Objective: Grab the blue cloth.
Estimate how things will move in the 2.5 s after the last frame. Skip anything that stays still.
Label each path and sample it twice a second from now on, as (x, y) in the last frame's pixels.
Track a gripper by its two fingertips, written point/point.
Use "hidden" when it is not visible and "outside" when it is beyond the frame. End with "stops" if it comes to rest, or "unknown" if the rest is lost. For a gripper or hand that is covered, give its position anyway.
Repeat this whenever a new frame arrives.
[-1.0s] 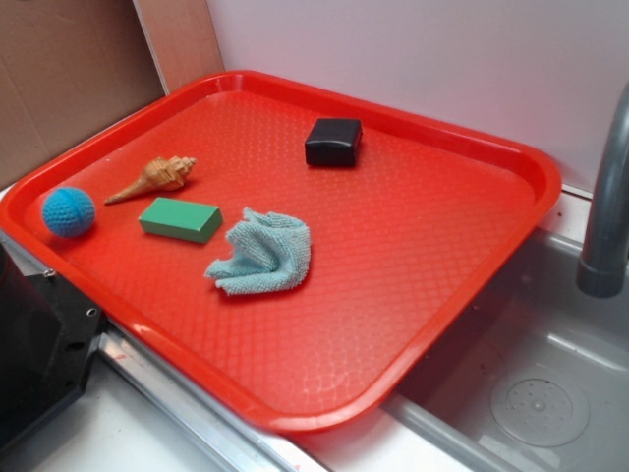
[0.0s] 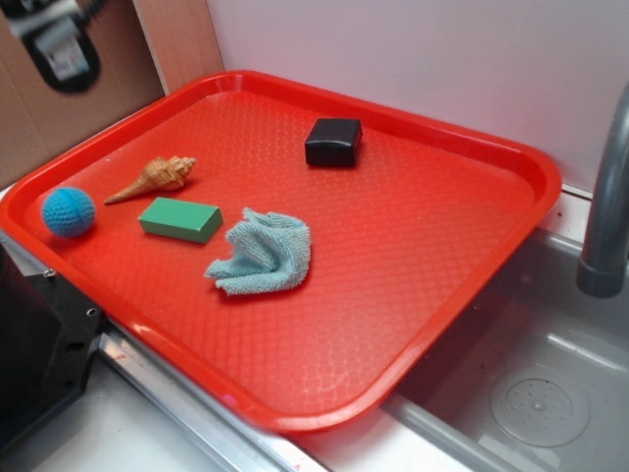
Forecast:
light blue cloth: (263, 255) (263, 255) (263, 255) (259, 249) (224, 203) (189, 156)
robot's right gripper: (74, 45)/(95, 74) (200, 161)/(237, 208) (257, 232)/(298, 284) (278, 255)/(309, 293) (288, 254)/(303, 270) (241, 181)/(258, 189)

